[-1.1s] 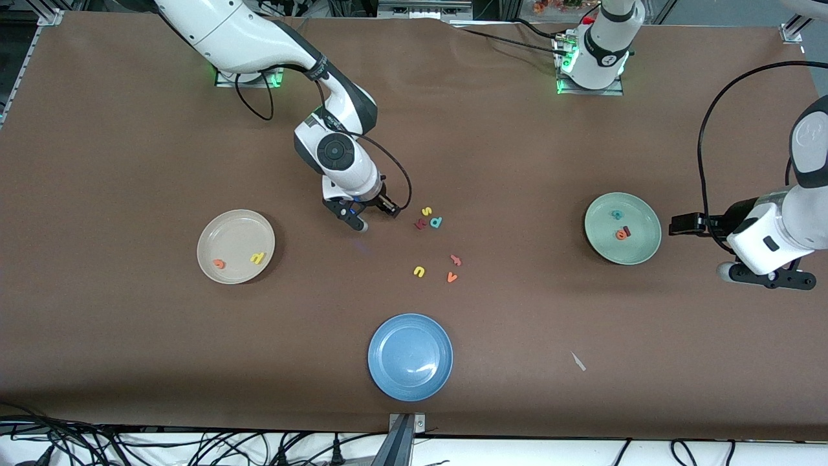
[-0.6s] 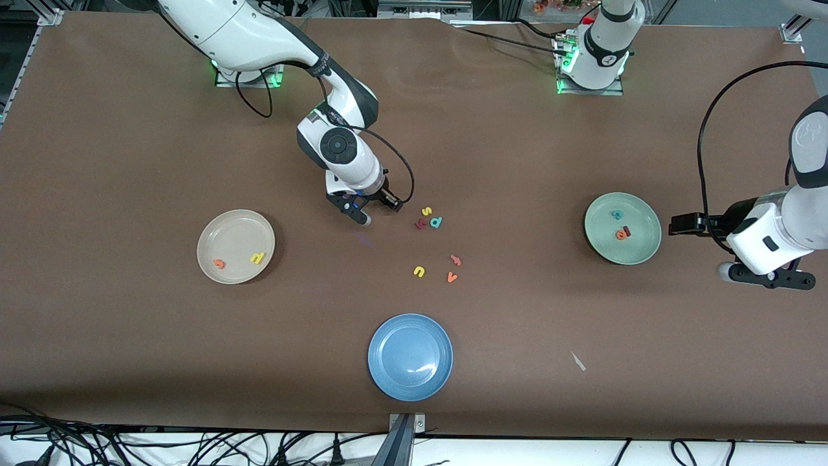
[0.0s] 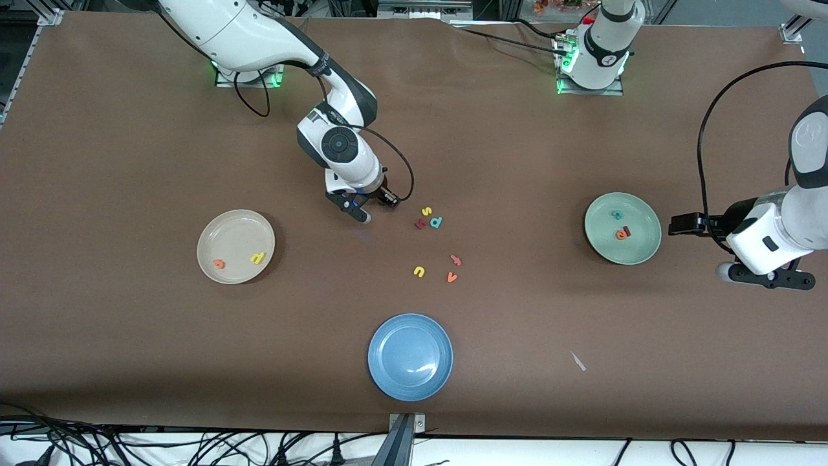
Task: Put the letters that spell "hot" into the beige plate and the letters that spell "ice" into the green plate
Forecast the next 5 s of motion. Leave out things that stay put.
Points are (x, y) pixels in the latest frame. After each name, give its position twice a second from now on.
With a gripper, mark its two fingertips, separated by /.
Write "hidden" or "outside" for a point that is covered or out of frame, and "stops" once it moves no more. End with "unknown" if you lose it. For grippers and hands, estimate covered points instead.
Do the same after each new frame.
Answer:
blue letter o: (365, 237) hidden hidden hidden hidden (234, 242) stops
robot's right gripper: (377, 193)/(392, 204) (378, 195)/(390, 203) (374, 203)/(382, 208) (307, 213)/(316, 218) (235, 228)/(244, 232) (209, 232)/(230, 241) (161, 235)/(196, 251) (78, 205)/(120, 217) (53, 174)/(97, 186) (54, 174)/(98, 185) (68, 179)/(112, 189)

